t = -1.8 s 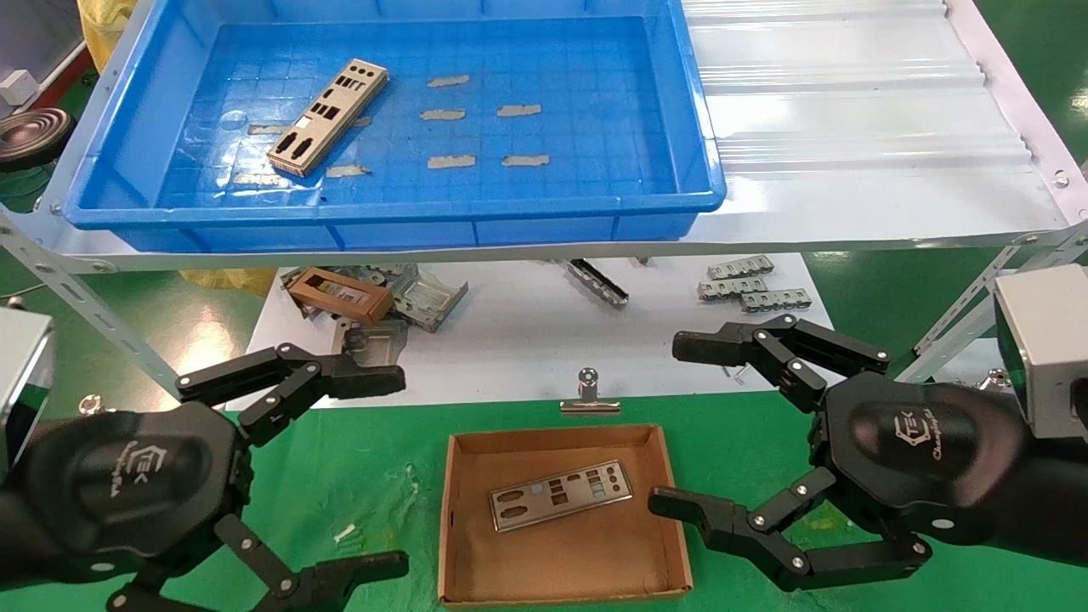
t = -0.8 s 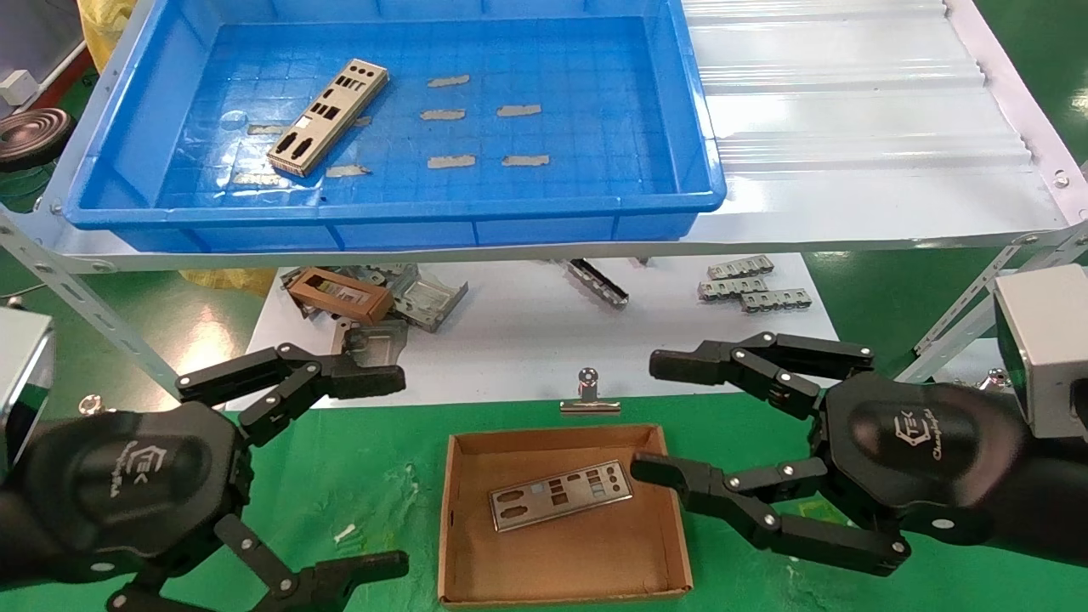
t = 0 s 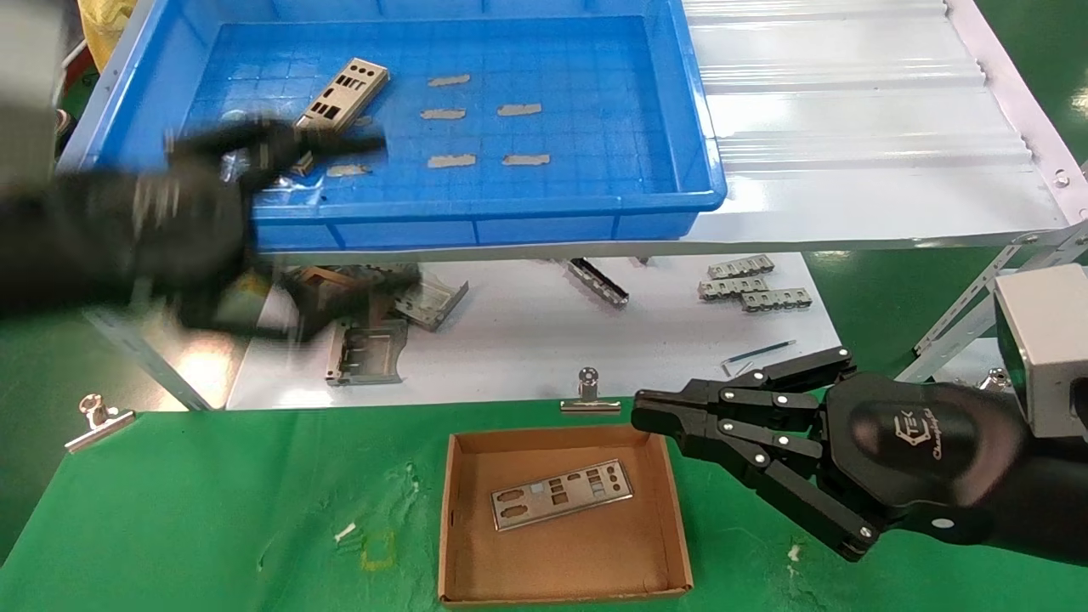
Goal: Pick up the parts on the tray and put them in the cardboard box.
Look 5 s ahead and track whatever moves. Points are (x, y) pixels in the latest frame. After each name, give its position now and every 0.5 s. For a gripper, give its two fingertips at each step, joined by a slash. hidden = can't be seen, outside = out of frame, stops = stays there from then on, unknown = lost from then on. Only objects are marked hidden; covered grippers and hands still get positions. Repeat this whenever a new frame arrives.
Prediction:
left gripper: (384, 144)/(418, 277) (321, 39)/(384, 100) (325, 59)/(389, 112) (323, 62)/(385, 109) (322, 64)/(381, 105) (330, 68)/(371, 95) (342, 71)/(357, 85) (345, 66)/(357, 76) (309, 34)/(337, 56) (323, 71)/(376, 111) (299, 49)/(369, 95)
right gripper: (634, 403)/(632, 417) (634, 403)/(632, 417) (634, 403)/(632, 417) (642, 385)/(632, 438) (650, 367)/(632, 460) (665, 350)/(641, 488) (673, 345)/(649, 500) stops

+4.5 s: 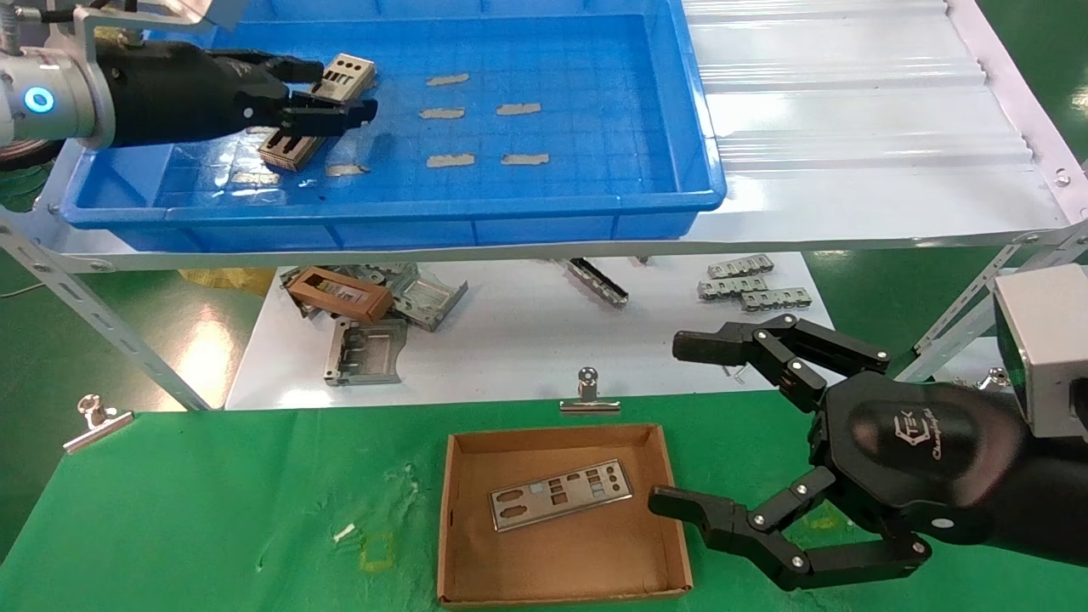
metal I/O shield plate: (318, 111) (318, 111) (318, 111) (318, 111) (317, 110) (312, 101) (318, 73) (350, 67) (398, 143) (459, 330) (489, 454)
left gripper: (323, 71)/(376, 111) (299, 49)/(369, 95) (288, 55)/(359, 94) (282, 61)/(353, 94) (299, 69)/(354, 94) (311, 64)/(348, 84) (320, 34)/(356, 55) (358, 23)/(389, 49) (424, 89)/(443, 129) (501, 272)/(505, 338) (531, 409)/(531, 471)

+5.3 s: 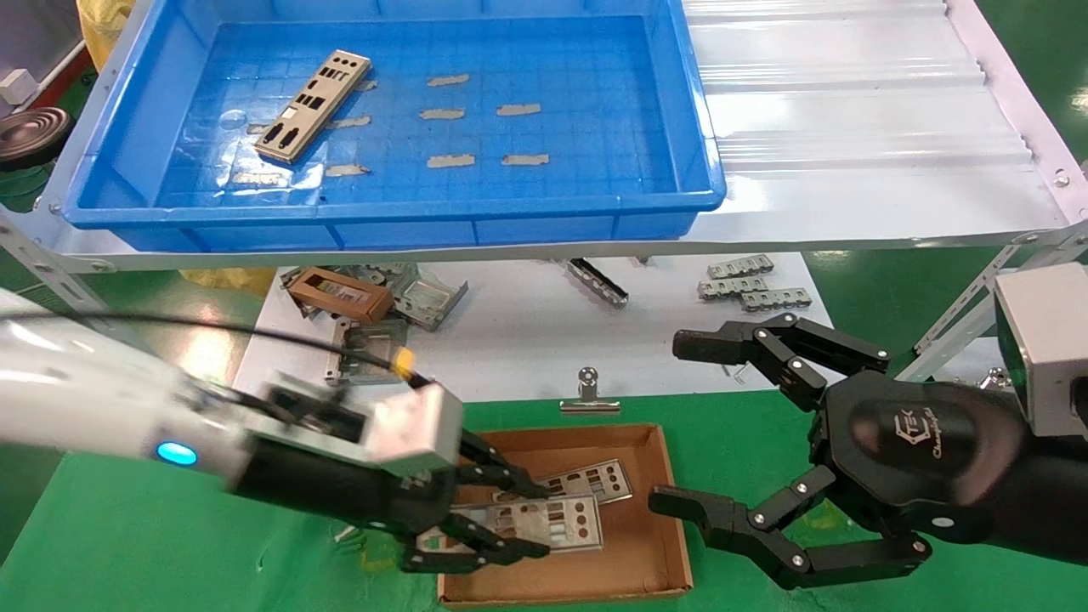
metal I/O shield plate: (507, 529) (552, 505) (557, 490) stops
left gripper: (549, 491)/(547, 551) (586, 474)/(581, 527) (589, 461)/(584, 511) (585, 450)/(583, 524) (588, 488)/(598, 603) (583, 478)/(595, 603) (552, 441)/(567, 576) (507, 409)/(521, 555) (455, 389)/(464, 554) (406, 381)/(409, 565) (398, 379)/(400, 566)

